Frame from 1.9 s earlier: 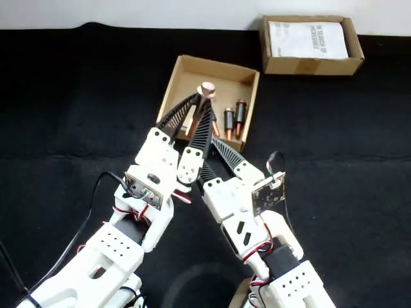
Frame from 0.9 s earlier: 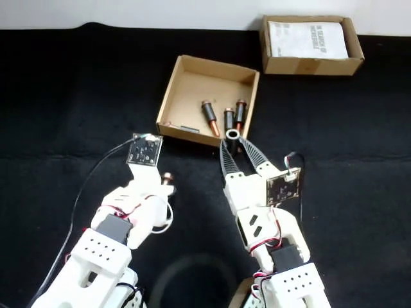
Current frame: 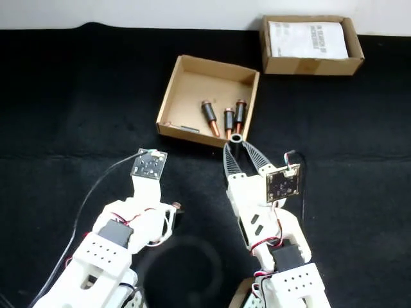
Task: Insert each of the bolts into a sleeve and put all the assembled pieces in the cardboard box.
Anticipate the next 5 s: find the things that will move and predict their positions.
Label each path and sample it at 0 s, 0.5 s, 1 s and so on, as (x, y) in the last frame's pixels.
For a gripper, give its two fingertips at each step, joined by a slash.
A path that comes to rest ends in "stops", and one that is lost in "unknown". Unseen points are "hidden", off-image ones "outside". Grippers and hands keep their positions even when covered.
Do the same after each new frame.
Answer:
copper bolt: (167, 224) (166, 225) (166, 225) (166, 225) (166, 225) (166, 225) (166, 225) (167, 214) (170, 198) (197, 150) (206, 116)
black sleeve: (236, 145) (236, 145) (241, 144) (241, 144) (243, 144) (244, 143) (245, 143) (246, 143) (246, 143) (244, 144) (241, 144)
left gripper: (168, 210)/(179, 216) (166, 212)/(178, 217) (166, 210)/(178, 216) (164, 213)/(176, 219) (164, 214)/(176, 219) (165, 213)/(176, 219) (165, 213)/(176, 218) (167, 203)/(177, 208) (171, 184)/(182, 190) (195, 133)/(209, 138) (202, 104)/(217, 107)
right gripper: (226, 144)/(243, 141) (227, 144)/(243, 141) (231, 142)/(249, 140) (231, 142)/(249, 140) (233, 142)/(250, 139) (234, 142)/(252, 139) (236, 141)/(253, 139) (236, 141)/(254, 139) (236, 141)/(254, 139) (233, 142)/(251, 140) (231, 142)/(248, 140)

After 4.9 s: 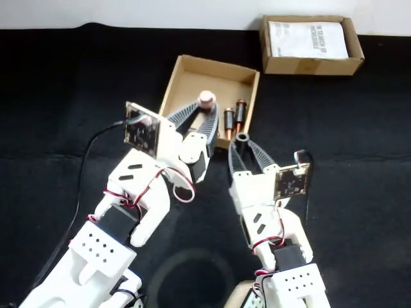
copper bolt: (204, 115) (218, 122) (229, 123) (227, 104) (227, 107) (228, 111) (228, 120) (227, 131) (227, 142) (233, 144) (237, 140)
black sleeve: (241, 144) (239, 143) (236, 142) (230, 141) (230, 141) (230, 141) (229, 142) (228, 142) (227, 142) (233, 143) (237, 139)
left gripper: (199, 103)/(215, 105) (213, 110)/(229, 116) (223, 111)/(240, 120) (221, 90)/(239, 99) (222, 93)/(240, 100) (223, 96)/(240, 101) (221, 107)/(240, 115) (218, 121)/(241, 132) (215, 135)/(241, 148) (179, 151)/(191, 157) (151, 163)/(155, 164)
right gripper: (231, 142)/(249, 141) (229, 141)/(246, 138) (226, 140)/(243, 136) (221, 139)/(237, 135) (221, 139)/(237, 135) (221, 139)/(238, 135) (221, 139)/(237, 135) (220, 140)/(236, 136) (220, 140)/(236, 136) (224, 141)/(241, 138) (227, 137)/(245, 135)

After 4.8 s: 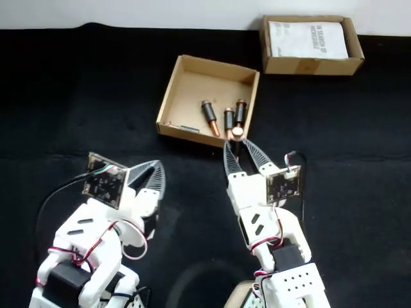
copper bolt: (237, 144) (238, 134) (238, 124) (236, 113) (223, 102) (218, 112) stops
black sleeve: (237, 144) (238, 132) (238, 120) (239, 110) hidden (218, 106) stops
assembled copper bolt and black sleeve: (211, 117) (211, 117) (211, 117) (211, 117) (209, 118) (202, 119) (198, 121) stops
left gripper: (157, 161)/(161, 162) (143, 166)/(147, 166) (129, 171)/(133, 171) (118, 177)/(123, 177) (120, 185)/(124, 186) (120, 187)/(125, 187) (120, 187)/(125, 187) (120, 187)/(125, 187) (120, 187)/(125, 187) (120, 187)/(125, 187) (116, 201)/(120, 201)
right gripper: (227, 141)/(244, 139) (228, 131)/(245, 129) (230, 120)/(246, 119) (228, 109)/(244, 107) (216, 98)/(230, 96) (212, 102)/(227, 100) (216, 83)/(236, 80) (230, 61)/(253, 59) (258, 36)/(286, 36) (277, 113)/(303, 110) (263, 149)/(285, 146)

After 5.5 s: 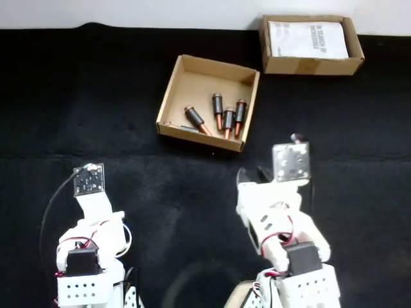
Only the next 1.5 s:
right gripper: (241, 168)/(260, 166) (244, 212)/(260, 210) (248, 228)/(263, 225) (248, 229)/(263, 227)

